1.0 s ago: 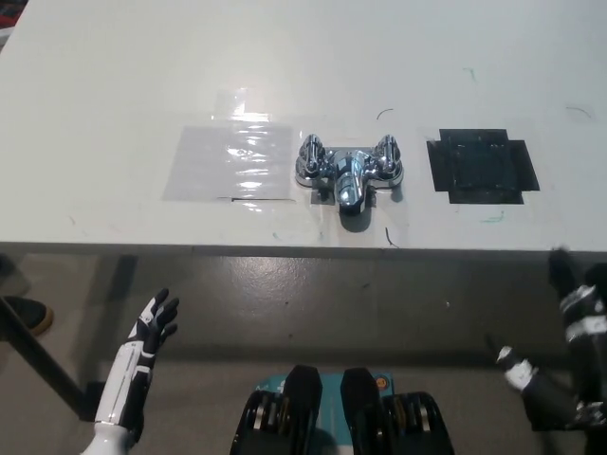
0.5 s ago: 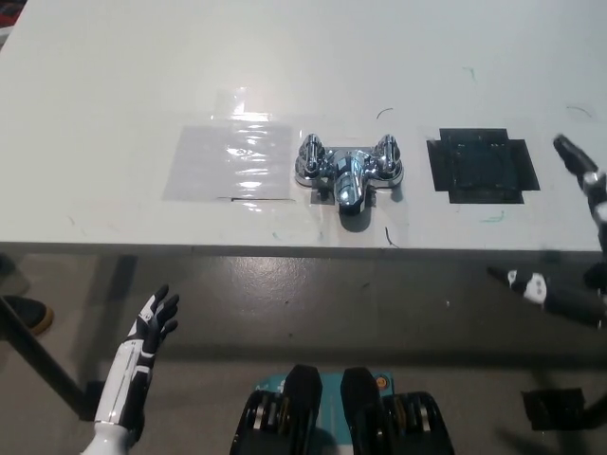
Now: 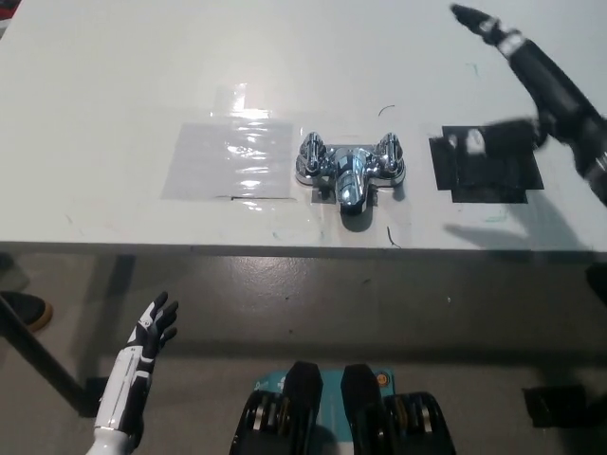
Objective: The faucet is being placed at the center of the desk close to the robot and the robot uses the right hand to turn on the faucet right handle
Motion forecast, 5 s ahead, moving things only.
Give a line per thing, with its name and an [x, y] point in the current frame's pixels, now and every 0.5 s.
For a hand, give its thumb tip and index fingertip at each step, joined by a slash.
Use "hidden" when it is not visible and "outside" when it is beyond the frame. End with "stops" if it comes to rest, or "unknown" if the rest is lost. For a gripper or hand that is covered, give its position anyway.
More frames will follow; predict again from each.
right robot hand: [434, 144]/[452, 7] [398, 112]/[390, 14] [374, 100]/[370, 22] [377, 111]/[375, 34] [372, 125]/[370, 50] [376, 150]/[366, 84] [381, 169]/[369, 110] [380, 174]/[375, 112] [378, 171]/[389, 97] [379, 174]/[394, 102] [387, 193]/[406, 129]

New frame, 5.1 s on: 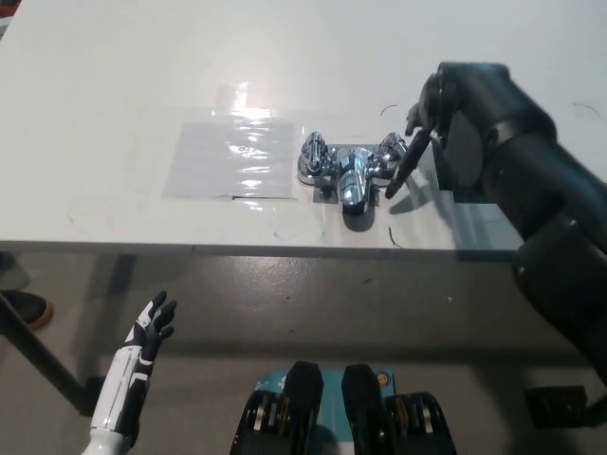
chrome faucet lever handle: [398, 149] [403, 145] [408, 138] [411, 134] [414, 132] [413, 132] [412, 133] [412, 134] [412, 134] [411, 134] [407, 136]
left robot hand: [137, 323]/[164, 292] [137, 323]/[164, 292] [137, 322]/[165, 291] [136, 320]/[164, 288] [136, 316]/[163, 284] [138, 319]/[166, 288] [139, 322]/[167, 292] [144, 303]/[171, 273] [152, 269]/[179, 240] [157, 240]/[183, 212] [151, 232]/[178, 202]
right robot hand: [388, 196]/[408, 134] [412, 182]/[416, 107] [426, 165]/[431, 82] [431, 152]/[445, 68] [434, 144]/[457, 63] [460, 154]/[467, 85] [484, 202]/[491, 131] [516, 224]/[529, 139] [538, 223]/[564, 108] [545, 255]/[591, 102] [480, 374]/[544, 235]

